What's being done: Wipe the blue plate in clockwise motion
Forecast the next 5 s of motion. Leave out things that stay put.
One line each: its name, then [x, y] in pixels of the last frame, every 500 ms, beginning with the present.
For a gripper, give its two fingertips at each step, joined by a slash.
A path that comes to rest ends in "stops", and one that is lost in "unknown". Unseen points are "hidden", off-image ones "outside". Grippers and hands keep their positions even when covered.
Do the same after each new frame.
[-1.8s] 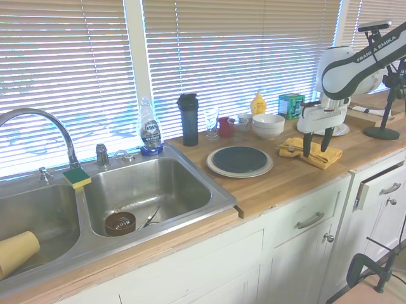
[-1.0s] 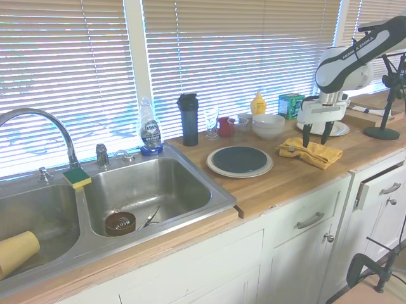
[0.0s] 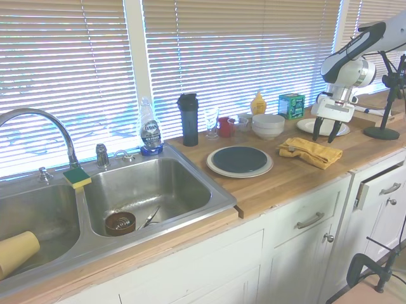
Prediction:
yellow towel: [310, 153] [310, 153] [307, 153] [305, 153] [304, 154] [300, 155] [296, 151] [292, 137] [276, 132] [252, 146] [240, 156]
gripper: [329, 143]/[315, 141] [323, 152]/[312, 149] [318, 153]/[308, 150] [318, 154]/[308, 151] [316, 154]/[310, 152] [309, 149]/[307, 148] [302, 138]/[302, 138] [293, 123]/[293, 123] [276, 117]/[276, 117] [254, 130]/[254, 130] [241, 140]/[241, 140]

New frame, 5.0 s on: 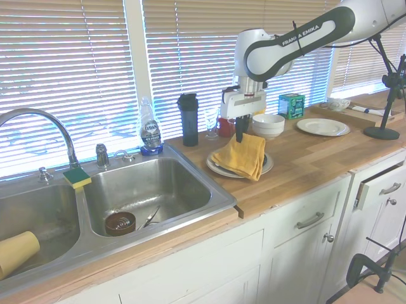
yellow towel: [240, 156] [244, 161] [241, 165] [233, 160] [231, 154] [240, 153] [246, 156] [242, 162] [235, 161] [230, 155] [236, 152]
gripper: [241, 140]/[241, 140] [248, 147]/[248, 147] [245, 159]/[245, 159] [235, 157]/[235, 157] [237, 149]/[237, 149] [248, 147]/[248, 147] [258, 152]/[258, 152] [250, 161]/[250, 161] [236, 160]/[236, 160] [233, 151]/[233, 151] [244, 147]/[244, 147]

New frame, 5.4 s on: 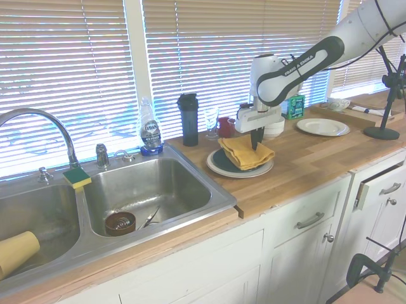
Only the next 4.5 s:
yellow towel: [246, 152] [247, 154] [246, 154] [265, 142] [282, 145] [294, 152] [295, 155] [301, 156] stops
gripper: [256, 148]/[256, 148] [253, 156]/[253, 156] [252, 144]/[252, 144] [268, 126]/[268, 126] [289, 127]/[289, 127] [294, 139]/[294, 139] [297, 149]/[297, 149] [310, 155]/[310, 155] [314, 158]/[314, 158] [313, 158]/[313, 158]

